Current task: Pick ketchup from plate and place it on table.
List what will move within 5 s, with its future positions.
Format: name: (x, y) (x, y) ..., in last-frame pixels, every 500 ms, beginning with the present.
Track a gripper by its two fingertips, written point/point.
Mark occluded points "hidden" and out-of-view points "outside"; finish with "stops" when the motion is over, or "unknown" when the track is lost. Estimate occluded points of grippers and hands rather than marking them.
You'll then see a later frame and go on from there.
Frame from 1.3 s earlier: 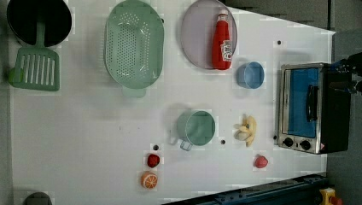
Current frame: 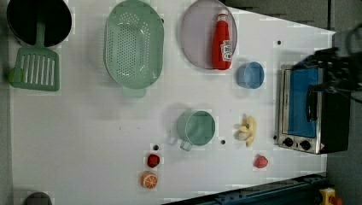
red ketchup bottle: (222, 41) (222, 41) (222, 41) (222, 41) (222, 40) (225, 36) (239, 31) (278, 27) (277, 45) (264, 69) (250, 92)
black robot gripper: (292, 69)/(311, 89) (259, 59)/(277, 70) (237, 51)/(254, 58) (223, 51)/(240, 56) (212, 52)/(228, 55) (213, 48)/(228, 52) (225, 43)/(240, 48) (261, 40)/(276, 47) (262, 56)/(276, 64) (251, 78)/(265, 85) (241, 99)/(254, 106)

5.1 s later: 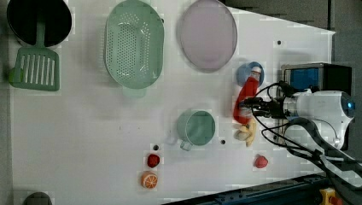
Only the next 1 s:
red ketchup bottle: (247, 97) (228, 90) (218, 87)
black robot gripper: (239, 104)/(252, 112) (259, 94)/(274, 106) (295, 80)/(310, 99)

